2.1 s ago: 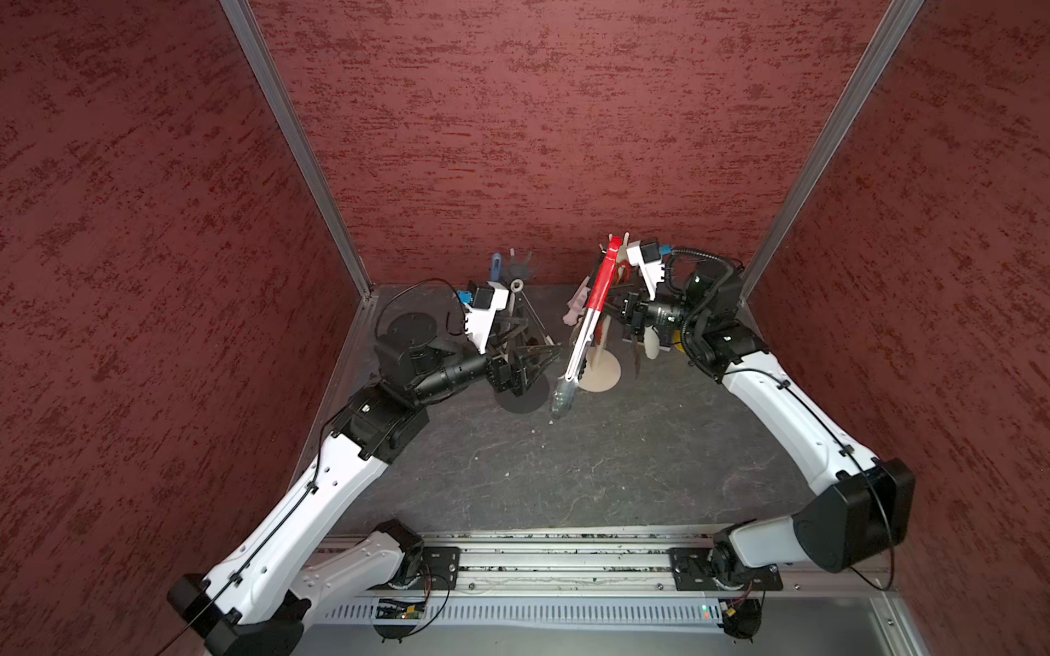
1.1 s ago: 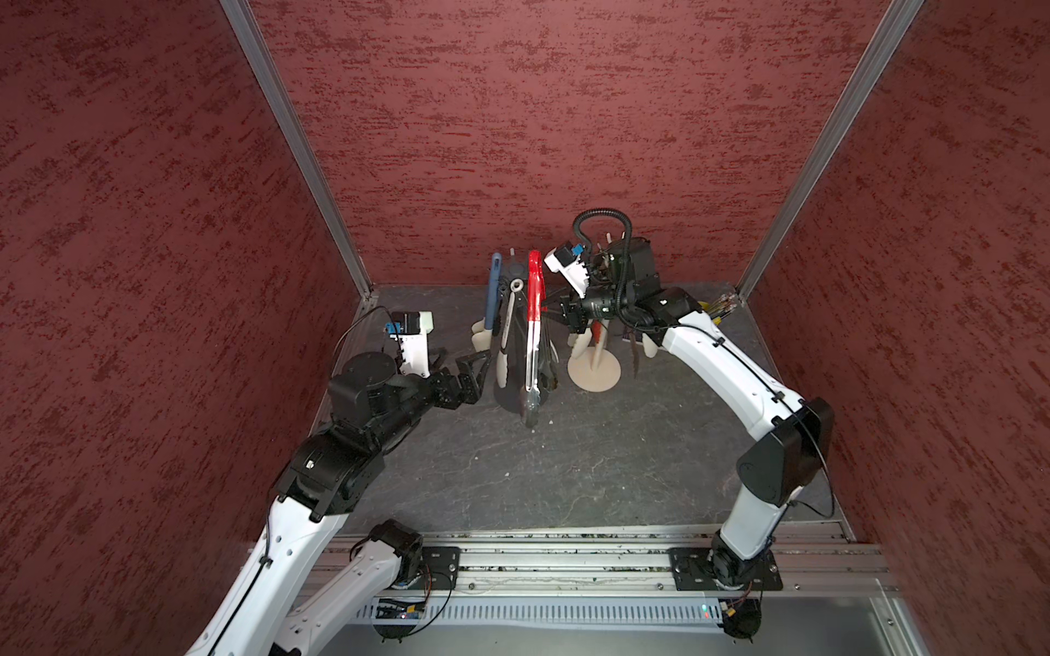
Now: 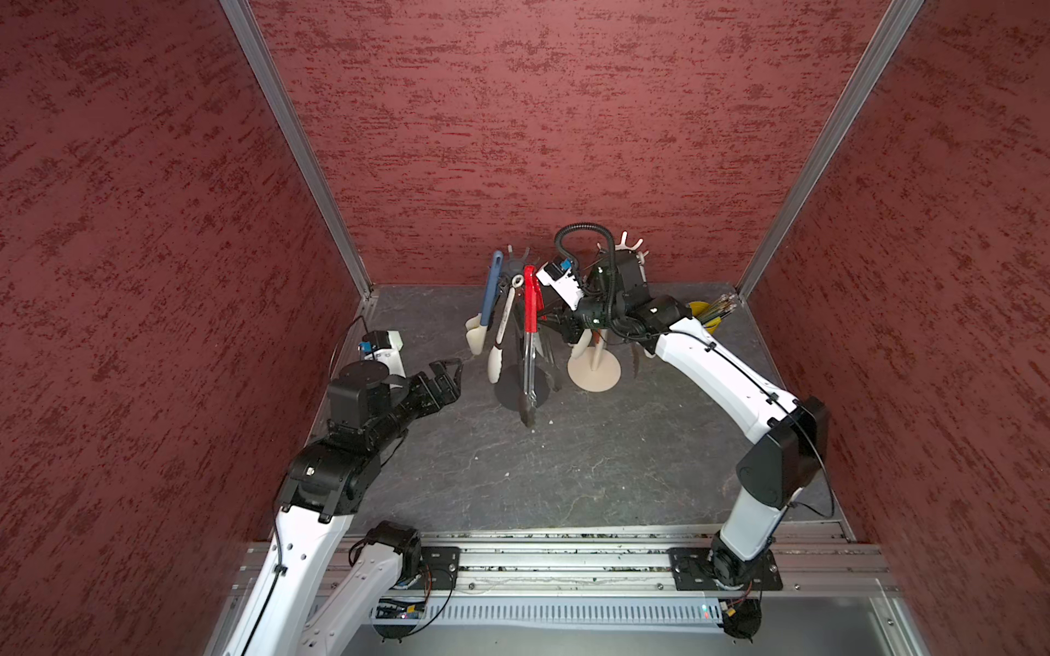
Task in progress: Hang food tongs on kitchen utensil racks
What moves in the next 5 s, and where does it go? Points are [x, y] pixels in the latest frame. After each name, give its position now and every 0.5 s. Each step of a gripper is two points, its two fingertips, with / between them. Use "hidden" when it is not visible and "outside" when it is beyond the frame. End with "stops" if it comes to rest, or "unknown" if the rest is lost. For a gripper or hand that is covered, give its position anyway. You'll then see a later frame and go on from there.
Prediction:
white paw-tipped tongs: hidden hidden hidden [367, 446] [367, 446] [367, 445] [368, 440] [369, 434] [379, 422] [400, 382] [428, 367]
robot's left gripper: [422, 378]/[461, 362] [398, 424]/[422, 386] [382, 465]/[392, 419] [373, 468]/[373, 432] [365, 457]/[365, 433] [367, 459]/[365, 423] [374, 466]/[371, 438] [369, 449]/[368, 439] [381, 441]/[381, 439] [386, 378]/[388, 375] [419, 364]/[422, 364]
robot's right gripper: [534, 317]/[535, 316] [531, 327]/[546, 312] [543, 318]/[567, 294] [552, 328]/[574, 304] [552, 334]/[574, 310] [553, 334]/[574, 310] [554, 337]/[575, 313] [555, 343]/[575, 321] [559, 345]/[579, 323] [551, 336]/[567, 320] [521, 336]/[524, 321]

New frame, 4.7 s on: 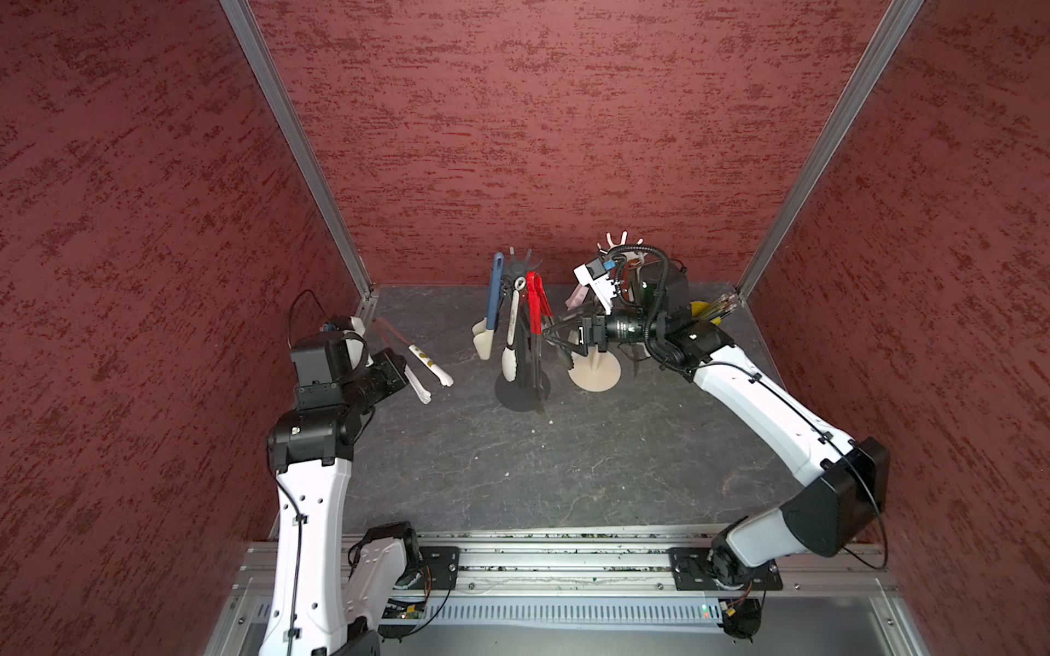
white paw-tipped tongs: [410, 359] [440, 372] [470, 379] [490, 375] [494, 374] [498, 372] [504, 368] [515, 359] [525, 335] [536, 302] [561, 249]
robot's left gripper: [401, 361]/[403, 360] [434, 370]/[437, 370] [462, 375]/[465, 376] [483, 366]/[486, 367] [487, 365]/[490, 366] [488, 365]/[491, 366] [493, 361]/[496, 362] [508, 354]/[510, 355] [496, 332]/[527, 343] [434, 316]/[475, 318] [423, 329]/[462, 326]
robot's right gripper: [544, 333]/[555, 320] [498, 350]/[499, 336] [487, 354]/[482, 340] [483, 354]/[477, 343] [482, 346]/[481, 343] [499, 349]/[495, 343] [509, 353]/[504, 348] [505, 351]/[502, 348] [511, 329]/[510, 328] [521, 287]/[522, 285] [547, 236]/[548, 235]

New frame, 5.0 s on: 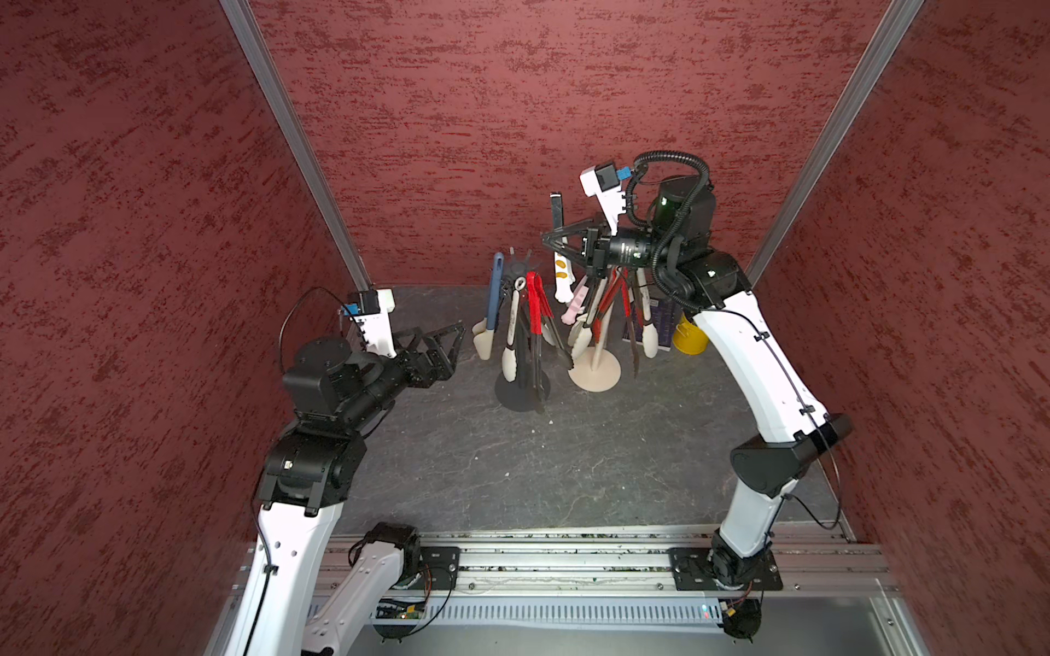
white paw-tipped tongs: [561, 249] [563, 248] [562, 248] [561, 254] [562, 259] [558, 252] [559, 241] [564, 229] [563, 232] [556, 253] [552, 270]
robot's left gripper: [423, 329]/[462, 326] [431, 334]/[468, 332] [435, 340]/[471, 337] [438, 345]/[474, 342] [441, 349]/[476, 345] [447, 349]/[480, 345] [485, 327]/[523, 328] [481, 290]/[525, 288] [465, 280]/[512, 277] stops
robot's right gripper: [547, 236]/[548, 235] [550, 235]/[551, 234] [549, 235]/[550, 233] [549, 247]/[550, 245] [552, 255]/[552, 253] [546, 246]/[546, 244] [547, 233]/[548, 231] [553, 217]/[554, 215] [551, 219]/[552, 218] [537, 236]/[538, 234] [538, 264]/[539, 262]

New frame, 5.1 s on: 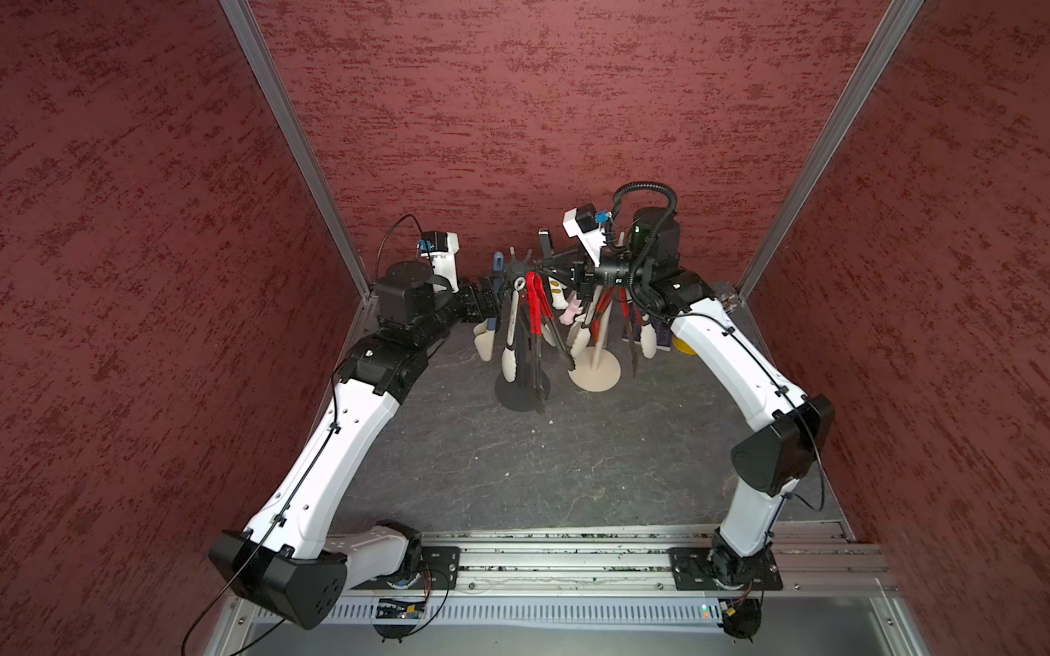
red-handled steel tongs: [543, 333] [541, 333] [528, 330] [519, 331] stops
white paw-tipped tongs: [553, 271] [538, 284] [527, 285] [527, 285] [547, 278] [547, 284] [545, 290] stops
robot's left gripper: [470, 278]/[505, 277] [478, 275]/[510, 273] [476, 267]/[506, 264] [463, 267]/[497, 262] [457, 265]/[492, 261] [441, 254]/[479, 252] [434, 265]/[472, 263] [436, 272]/[473, 268] stops
robot's right gripper: [538, 265]/[539, 263] [524, 276]/[524, 274] [513, 279]/[513, 277] [512, 279]/[512, 277] [533, 271]/[534, 269] [528, 263]/[528, 262] [531, 281]/[531, 280] [531, 285]/[531, 284] [532, 289]/[532, 288] [528, 292]/[528, 290] [527, 293]/[531, 275]

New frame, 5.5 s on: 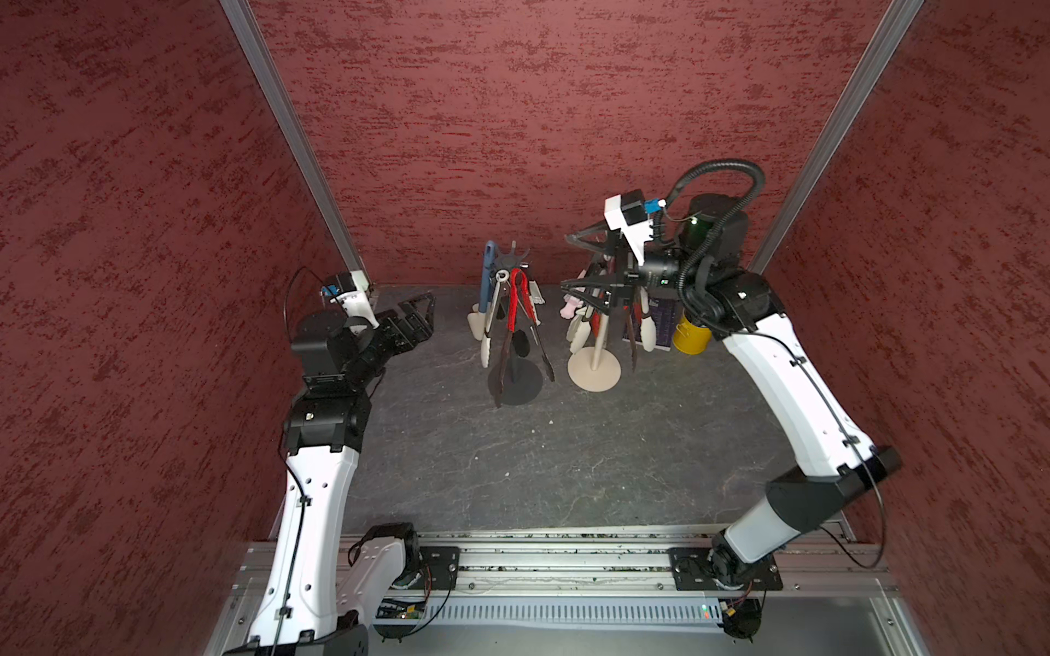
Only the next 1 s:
robot's left gripper: [396, 311]/[432, 297] [390, 394]/[432, 388] [422, 387]/[461, 389]
robot's right gripper: [563, 283]/[570, 238] [731, 292]/[781, 292] [706, 378]/[746, 388]

